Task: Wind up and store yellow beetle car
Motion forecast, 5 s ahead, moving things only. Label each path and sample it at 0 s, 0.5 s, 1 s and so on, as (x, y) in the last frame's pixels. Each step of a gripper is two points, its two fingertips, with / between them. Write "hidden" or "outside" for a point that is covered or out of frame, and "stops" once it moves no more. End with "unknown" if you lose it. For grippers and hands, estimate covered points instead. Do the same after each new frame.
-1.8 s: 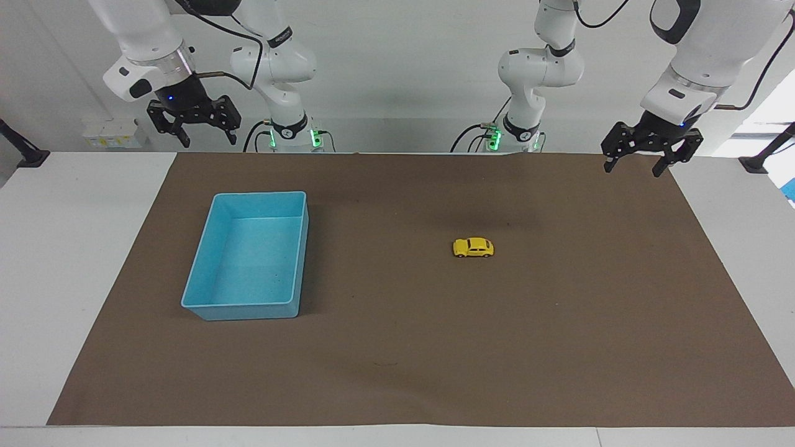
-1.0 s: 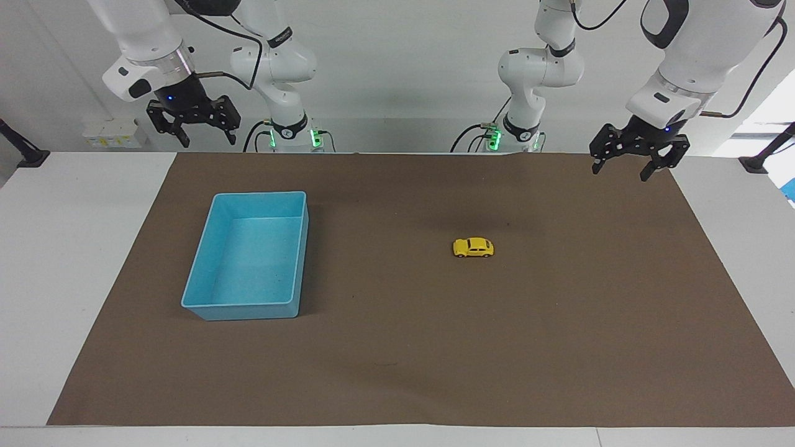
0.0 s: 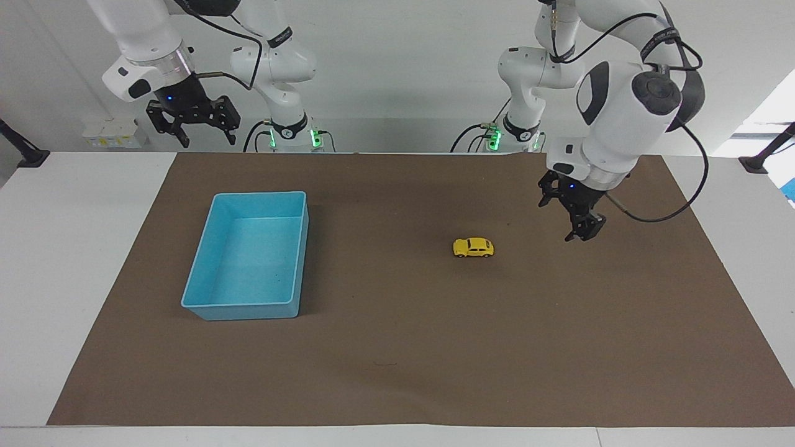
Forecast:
yellow beetle toy car: (473, 247) (473, 247) (472, 247) (471, 248) (471, 248) (484, 251) (514, 254) (531, 256) (519, 255) (415, 249) (339, 244)
robot's left gripper: (546, 207)/(571, 238) (497, 243)/(510, 274) (467, 241)/(473, 268) (469, 240)/(474, 266) (466, 245)/(469, 258) (480, 247)/(483, 260) (509, 250)/(512, 263) (529, 252)/(532, 266) (531, 250)/(534, 268) (540, 230)/(566, 255) (558, 227)/(600, 236)

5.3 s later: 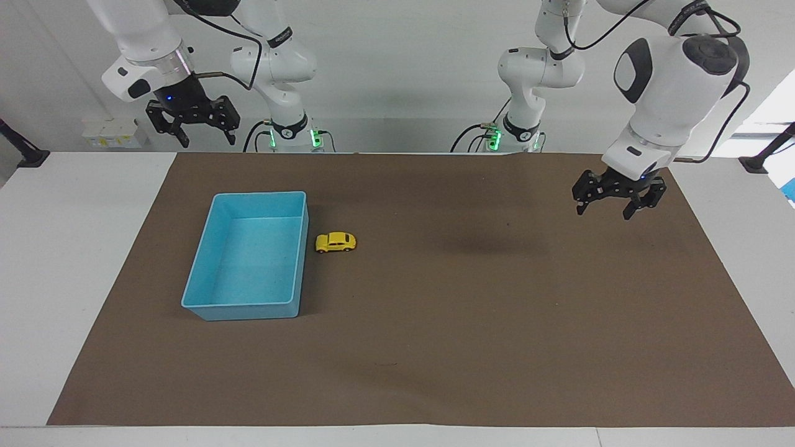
robot's left gripper: (582, 214)/(625, 218) (605, 183)/(649, 186) (605, 169)/(649, 172) stops
robot's right gripper: (188, 144)/(231, 142) (185, 141)/(228, 139) (183, 135)/(227, 133) (188, 126)/(232, 112) (218, 159)/(246, 132) (278, 194)/(294, 166) (311, 238)/(322, 210) (326, 249)/(334, 223) (332, 253)/(339, 227) (334, 248)/(337, 233) (339, 249)/(343, 236)

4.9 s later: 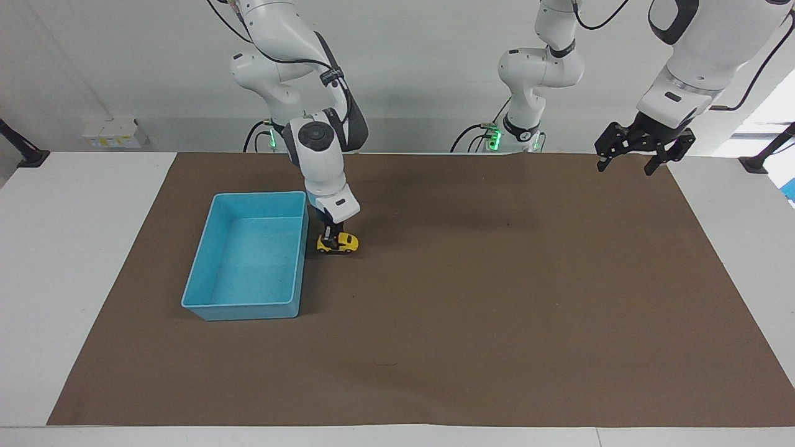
yellow beetle toy car: (338, 243) (343, 242) (275, 235) (246, 230) (255, 239) (261, 245) stops
robot's right gripper: (336, 249)/(340, 236) (340, 247)/(345, 234) (269, 241)/(275, 226) (241, 237)/(247, 222) (253, 247)/(258, 233) (256, 252)/(262, 237) (249, 254)/(259, 225) (232, 241)/(251, 211) (214, 195)/(253, 175) (214, 176)/(255, 172) (217, 191)/(256, 189)

